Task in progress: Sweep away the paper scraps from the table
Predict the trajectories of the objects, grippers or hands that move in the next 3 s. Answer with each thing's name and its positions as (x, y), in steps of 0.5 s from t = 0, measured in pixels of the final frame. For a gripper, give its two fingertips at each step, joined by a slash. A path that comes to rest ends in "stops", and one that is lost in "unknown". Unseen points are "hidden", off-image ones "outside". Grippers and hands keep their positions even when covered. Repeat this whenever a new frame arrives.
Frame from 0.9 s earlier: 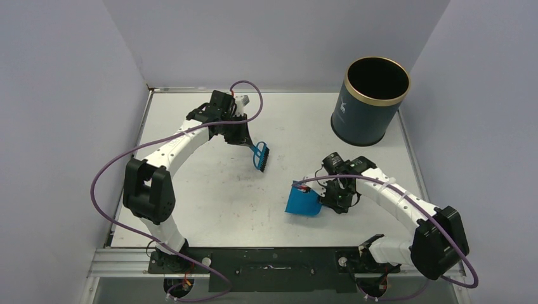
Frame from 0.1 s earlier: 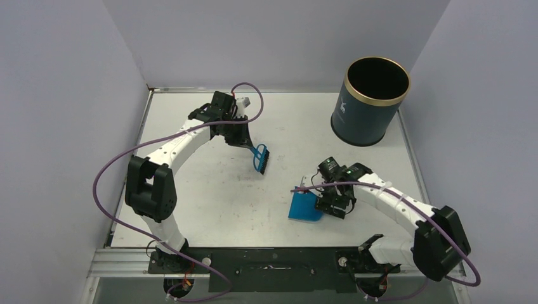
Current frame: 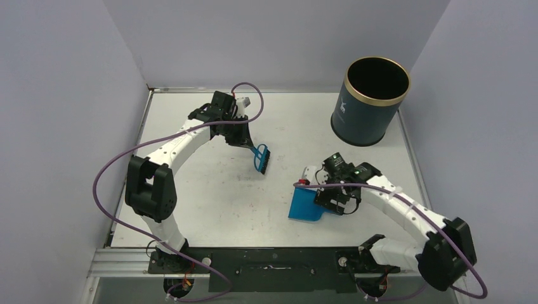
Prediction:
blue hand brush: (259, 157) (264, 178) (267, 196) (262, 202) stops
robot's left gripper: (252, 147)/(253, 147) (257, 169)/(258, 169) (255, 189)/(255, 189) (244, 201)/(249, 199) (223, 176)/(231, 176) (209, 154)/(234, 156) unknown
robot's right gripper: (334, 208)/(341, 189) (323, 180)/(339, 164) (319, 183)/(333, 168) (318, 183)/(332, 168) (319, 183)/(333, 167) (324, 168)/(343, 157) unknown

